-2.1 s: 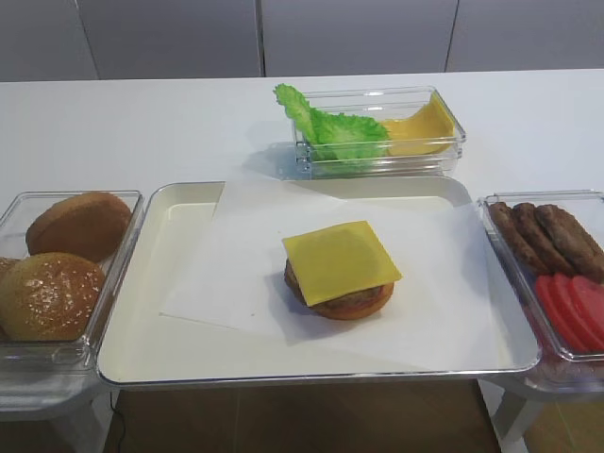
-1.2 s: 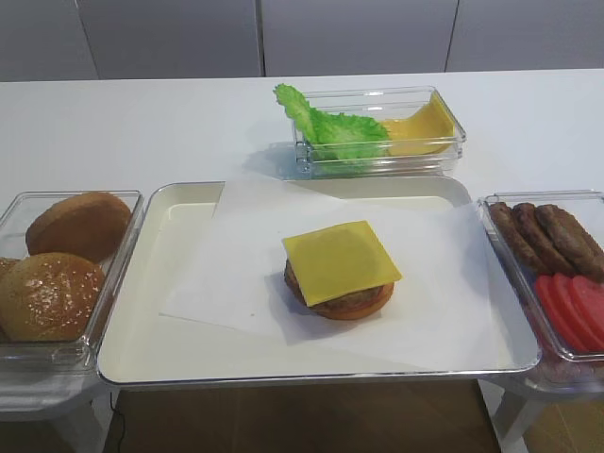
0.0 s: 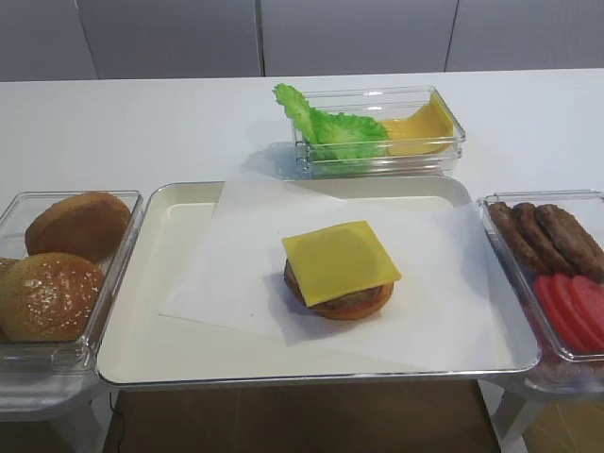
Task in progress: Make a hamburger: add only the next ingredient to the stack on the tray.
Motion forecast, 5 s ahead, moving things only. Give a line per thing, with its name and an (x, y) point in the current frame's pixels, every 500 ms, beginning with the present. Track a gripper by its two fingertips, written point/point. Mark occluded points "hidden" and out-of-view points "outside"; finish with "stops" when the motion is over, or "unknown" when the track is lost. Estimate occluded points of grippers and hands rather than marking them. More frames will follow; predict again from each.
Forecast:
sesame top bun: (51, 297) (51, 297) (51, 297) (51, 297) (51, 297) (52, 297) (55, 295) (60, 291) (66, 290) (78, 287) (84, 286)
sesame top bun: (0, 298) (0, 298) (0, 298) (0, 298) (0, 298) (1, 298) (6, 298) (14, 297) (21, 296) (29, 292) (36, 290)
plain bottom bun: (78, 228) (78, 228) (78, 228) (78, 228) (78, 228) (80, 227) (85, 224) (93, 221) (99, 221) (107, 219) (112, 218)
paper-lined metal tray: (317, 282) (317, 282) (317, 282) (317, 282) (317, 282) (317, 282) (317, 282) (318, 282) (323, 282) (330, 281) (334, 280)
burger stack with cheese: (340, 271) (340, 271) (340, 271) (340, 271) (340, 271) (340, 271) (340, 271) (341, 271) (345, 271) (352, 270) (356, 269)
robot's left gripper: outside outside outside outside outside outside outside outside outside/(12, 265) outside/(19, 259) (2, 268)/(6, 266)

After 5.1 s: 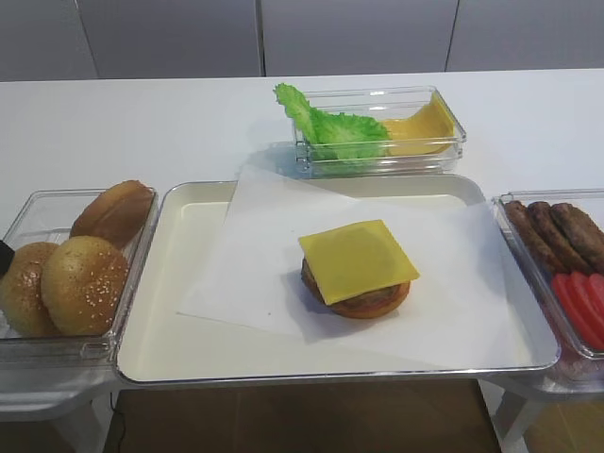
sesame top bun: (85, 286) (88, 285) (90, 283) (89, 284) (88, 284) (88, 284) (88, 284) (87, 285) (87, 285) (87, 269) (87, 246)
sesame top bun: (37, 290) (41, 287) (43, 285) (38, 292) (36, 304) (44, 308) stops
robot's left gripper: (4, 267)/(5, 267) (14, 257)/(14, 257) (21, 250)/(21, 250) (28, 240)/(33, 236) (27, 242)/(32, 238) (30, 273)/(65, 260) (49, 273)/(89, 262) (49, 279)/(74, 274) (47, 286)/(64, 282) (51, 285)/(60, 282) (54, 265)/(63, 263)

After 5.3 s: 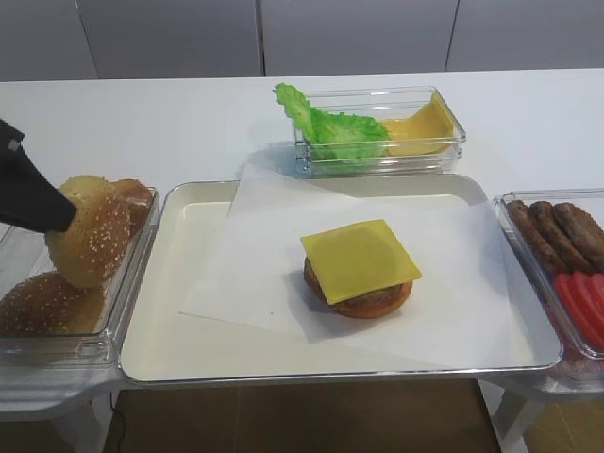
sesame top bun: (88, 231) (147, 176) (215, 138) (282, 136) (344, 165) (353, 180) (361, 196) (369, 212) (367, 219) (366, 225) (365, 229)
plain bottom bun: (117, 219) (119, 226) (119, 231) stops
robot's left gripper: (56, 221)/(65, 218) (96, 131)/(102, 127) (182, 126)/(188, 121) (261, 131)/(266, 124) (318, 165)/(323, 157) (347, 185)/(353, 178) (339, 211)/(344, 204) (341, 210)/(345, 203) (340, 217)/(344, 210) (338, 219)/(343, 212) (339, 222)/(343, 216)

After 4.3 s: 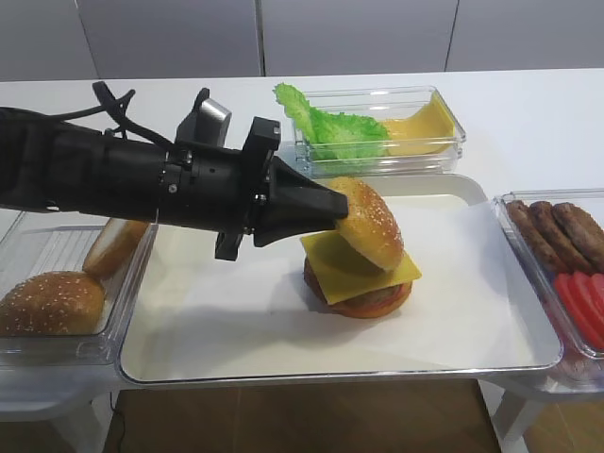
sesame top bun: (366, 223) (366, 227) (367, 230) (370, 233) (369, 237) (365, 241) (361, 244) (345, 247) (346, 247) (350, 248) (354, 252)
robot's left gripper: (339, 218)/(343, 211) (339, 219)/(343, 212) (339, 225)/(343, 219) (342, 229)/(345, 223) (337, 242)/(348, 224) (334, 245)/(348, 222) (324, 261)/(344, 232) (307, 264)/(333, 229) (311, 261)/(337, 225) (317, 271)/(344, 236) (314, 280)/(344, 245)

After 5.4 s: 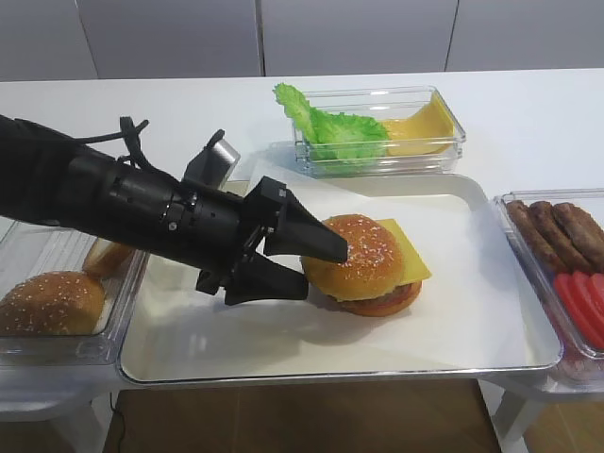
sesame top bun: (353, 257) (357, 255) (361, 254) (365, 253) (363, 252) (364, 252) stops
robot's left gripper: (306, 290)/(342, 255) (315, 281)/(348, 241) (320, 279)/(353, 235) (323, 277)/(355, 233) (317, 273)/(351, 230) (310, 263)/(341, 217) (314, 262)/(346, 216) (301, 253)/(329, 205) (211, 201)/(244, 164) (51, 179)/(99, 154) outside

